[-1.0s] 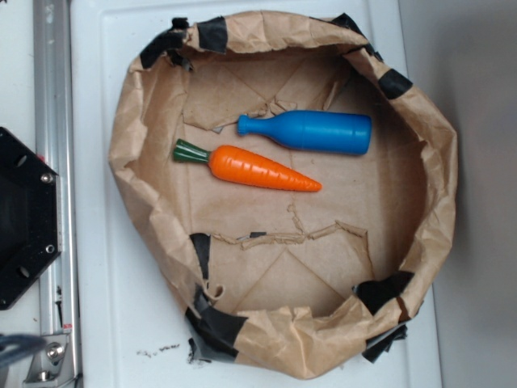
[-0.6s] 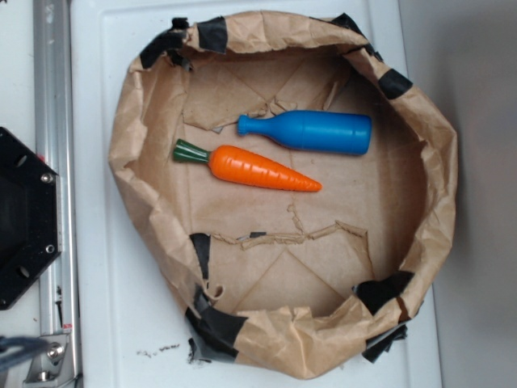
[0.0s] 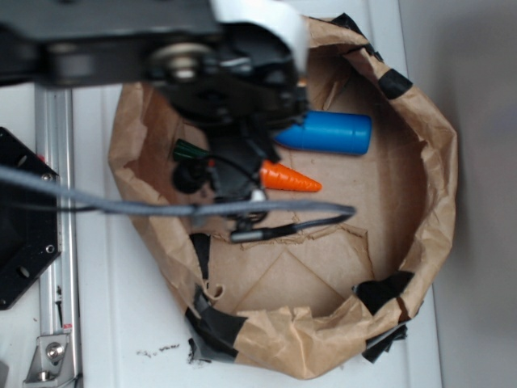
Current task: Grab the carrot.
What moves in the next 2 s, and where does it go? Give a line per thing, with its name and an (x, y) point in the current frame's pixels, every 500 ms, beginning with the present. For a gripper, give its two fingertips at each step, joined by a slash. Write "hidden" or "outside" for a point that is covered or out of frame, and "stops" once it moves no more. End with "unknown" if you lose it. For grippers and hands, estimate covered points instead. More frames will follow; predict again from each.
orange toy carrot: (246, 168) (246, 168) (245, 179) (252, 189) (255, 198)
black robot gripper: (236, 186)/(252, 109) (257, 201)/(270, 131) (255, 208)/(267, 151) (273, 210)/(279, 177) (285, 222)/(292, 186)

